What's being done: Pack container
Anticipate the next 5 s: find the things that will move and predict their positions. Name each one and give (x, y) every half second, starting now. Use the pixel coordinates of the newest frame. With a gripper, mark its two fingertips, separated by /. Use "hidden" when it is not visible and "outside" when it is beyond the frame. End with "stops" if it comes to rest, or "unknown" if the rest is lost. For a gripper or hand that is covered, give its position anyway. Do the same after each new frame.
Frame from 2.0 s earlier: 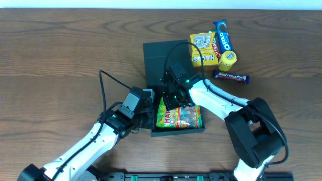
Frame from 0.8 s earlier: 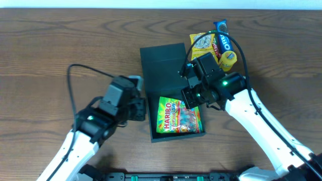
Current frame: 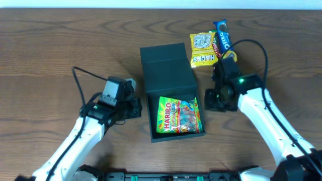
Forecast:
small yellow candy bottle: (227, 61) (227, 61) (228, 61) (228, 61) (228, 61) (228, 61) (228, 61) (228, 62) (228, 69) (227, 76) (227, 76)
blue Dairy Milk bar: hidden (231, 77) (231, 77) (231, 77) (231, 77) (231, 77) (231, 77) (231, 78) (232, 81) (233, 85) (233, 85)
robot's left gripper: (142, 107)/(142, 107) (147, 104)/(148, 104) (147, 101)/(148, 101) (140, 104)/(141, 104) (134, 96)/(135, 96) (135, 99)/(135, 99) stops
robot's right gripper: (211, 108)/(211, 108) (203, 120)/(203, 120) (198, 122)/(198, 122) (205, 105)/(205, 105) (240, 43)/(240, 43) (233, 36)/(233, 36) (231, 51)/(231, 51) (232, 43)/(232, 43) (228, 56)/(228, 56) (222, 58)/(233, 59) (223, 34)/(237, 36)

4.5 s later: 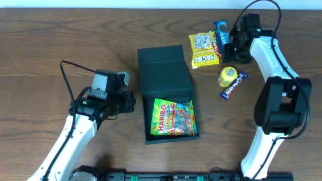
blue Oreo pack: (224, 38) (224, 38) (224, 38) (224, 38) (225, 39) (227, 34) (238, 15) (231, 27) (202, 62) (167, 97) (153, 115)
robot's left gripper: (134, 100)/(135, 100) (134, 101)/(135, 101) (134, 101)/(135, 101) (134, 101)/(135, 101) (134, 101)/(135, 101) (134, 101)/(135, 101) (134, 101)/(135, 101) (130, 101)/(130, 101) (121, 105)/(121, 105) stops
robot's right gripper: (222, 58)/(233, 59) (223, 34)/(237, 36) (221, 42)/(235, 44) (221, 46)/(233, 48) (222, 50)/(231, 51) (226, 40)/(235, 41) (239, 11)/(250, 12) (239, 48)/(252, 48) (180, 98)/(190, 99) (157, 123)/(167, 124) (148, 127)/(162, 128)

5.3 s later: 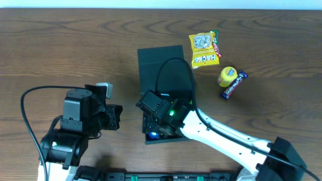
yellow Hacks candy bag: (204, 50) (204, 50) (204, 50) (204, 50) (204, 49) (206, 46) (207, 36) (188, 57) (178, 104) (173, 112) (173, 114)
robot's right gripper: (146, 126)/(163, 128) (160, 116)/(172, 116) (187, 65)/(203, 69) (199, 37)/(213, 41) (199, 43)/(213, 46) (207, 44)/(208, 44) (209, 28)/(209, 28) (192, 55)/(192, 55) (175, 108)/(175, 108) (171, 111)/(171, 111) (169, 113)/(169, 113)

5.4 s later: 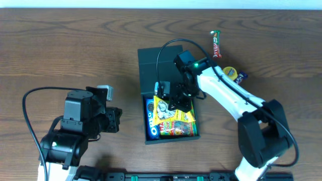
robot's right gripper: (169, 110)/(169, 110) (169, 111)/(175, 97) (172, 96)/(172, 96) (170, 108)/(170, 108) (172, 107)/(172, 107) (178, 103)/(178, 103) (179, 110)/(179, 110) (180, 102)/(180, 102) (216, 80)/(232, 79) (219, 78)/(243, 80) (216, 75)/(239, 79)

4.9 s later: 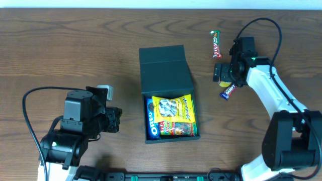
robot's right gripper: (217, 75)/(240, 78) (215, 84)/(238, 88) (219, 86)/(243, 90) (216, 85)/(238, 90) (218, 81)/(237, 85) (218, 79)/(235, 83) (221, 79)/(232, 82) (223, 79)/(230, 81) (220, 77)/(235, 81) (217, 75)/(235, 80) (219, 70)/(230, 73)

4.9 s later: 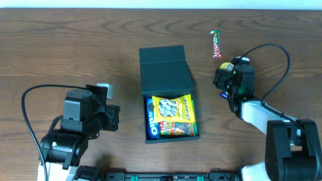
small yellow candy bottle: (226, 72) (225, 75) (226, 71) (206, 84) (188, 110) (184, 123) (182, 127) (180, 128) hidden hidden (182, 131)
robot's left gripper: (118, 108)/(119, 108) (118, 108)/(119, 108) (118, 108)/(119, 108) (108, 107)/(108, 107) (96, 121)/(97, 121) (96, 123)/(96, 123) stops
robot's right gripper: (218, 70)/(231, 73) (219, 70)/(230, 73) (225, 71)/(238, 72) (197, 85)/(211, 80) (179, 115)/(188, 105) (178, 129)/(183, 118) (174, 134)/(183, 117) (163, 121)/(166, 117) (159, 127)/(159, 127) (169, 130)/(169, 130) (159, 117)/(159, 117)

